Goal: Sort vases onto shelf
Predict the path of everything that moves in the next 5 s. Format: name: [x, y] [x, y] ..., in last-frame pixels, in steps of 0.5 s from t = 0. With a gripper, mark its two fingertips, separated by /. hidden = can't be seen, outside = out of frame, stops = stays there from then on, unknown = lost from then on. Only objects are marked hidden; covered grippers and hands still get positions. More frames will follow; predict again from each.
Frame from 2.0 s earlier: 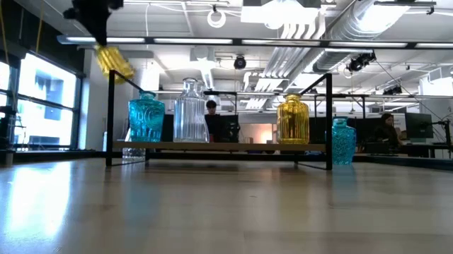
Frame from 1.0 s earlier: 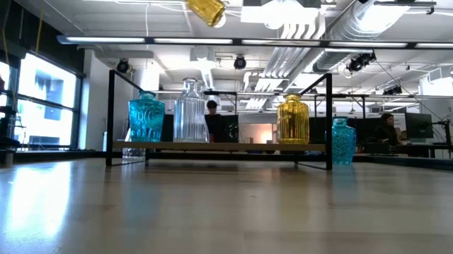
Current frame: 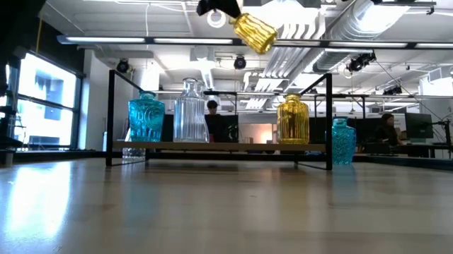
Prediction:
tapered yellow glass vase: [254, 32] [251, 58] [248, 83] [245, 108] [238, 106] [237, 109] [242, 114] [244, 118] stops
robot's left gripper: [238, 18]/[239, 18] [244, 53]/[244, 52] [237, 78]/[237, 78] [235, 87]/[236, 87] [227, 86]/[227, 86] [229, 83]/[229, 83] [234, 88]/[234, 87] [235, 95]/[235, 95] [234, 96]/[235, 95] [237, 94]/[239, 93] [239, 89]/[242, 88]

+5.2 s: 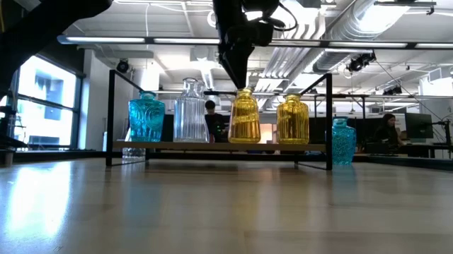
tapered yellow glass vase: [244, 117] [244, 117] [244, 117] [244, 117] [244, 117] [245, 117] [246, 117] [251, 118] [257, 118] [262, 119] [268, 119]
robot's left gripper: [240, 89]/[242, 88] [242, 64]/[245, 61] [243, 55]/[244, 55] [231, 79]/[231, 79] [231, 92]/[231, 92] [232, 92]/[232, 92] [237, 88]/[237, 88] [239, 97]/[239, 97] [242, 103]/[242, 103] [250, 102]/[250, 102] [256, 101]/[256, 101]

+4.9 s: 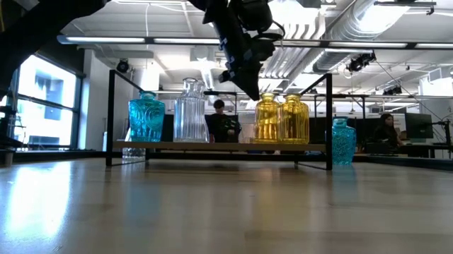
tapered yellow glass vase: [268, 119] [268, 119] [268, 119] [271, 119] [275, 119] [280, 119] [280, 119] [281, 119] [286, 119] [289, 119] [291, 119]
robot's left gripper: [256, 100]/[256, 100] [246, 103]/[246, 103] [250, 111]/[250, 111] [251, 117]/[251, 117] [261, 113]/[261, 113] [256, 115]/[256, 115] [258, 114]/[258, 114] [269, 109]/[269, 109] [275, 106]/[275, 106] stops

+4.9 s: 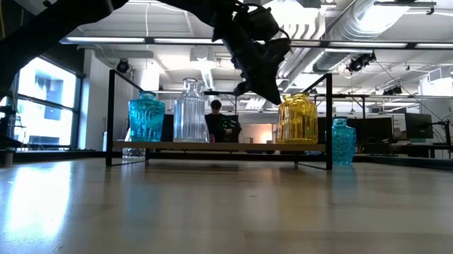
robot's left gripper: [279, 104]/[279, 104] [258, 95]/[258, 95] [267, 83]/[267, 83] [301, 65]/[301, 65] [309, 100]/[309, 100] [305, 105]/[305, 105] [301, 109]/[301, 109] [300, 111]/[300, 111] [293, 112]/[293, 112] [285, 42]/[285, 42] outside

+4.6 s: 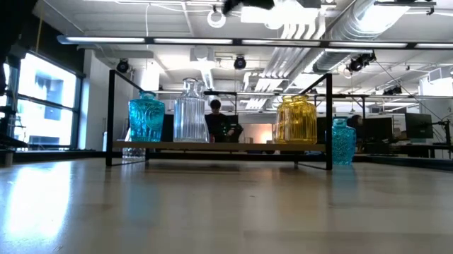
robot's left gripper: [273, 12]/[273, 10] outside outside outside outside outside stops
robot's right gripper: outside outside [350, 28]/[350, 28] [323, 58]/[323, 58] [320, 82]/[321, 82] [322, 93]/[330, 100] [326, 104]/[335, 110] [327, 113]/[337, 119] [328, 120]/[337, 126] [335, 124]/[338, 126] [342, 123]/[343, 124]

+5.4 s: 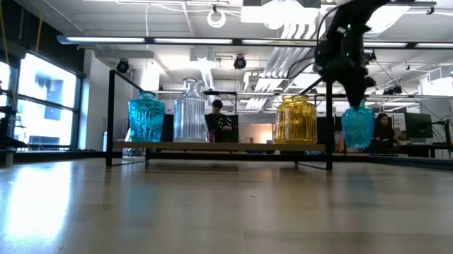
teal dimpled glass vase: [358, 125] [321, 77] [284, 29] [240, 0] [184, 0] [179, 8] [188, 17] [237, 23] [226, 8] [207, 7] [188, 40]
robot's right gripper: [353, 105]/[353, 106] [373, 62]/[373, 62] outside outside outside [185, 3]/[185, 5] outside outside/[249, 0] outside outside outside

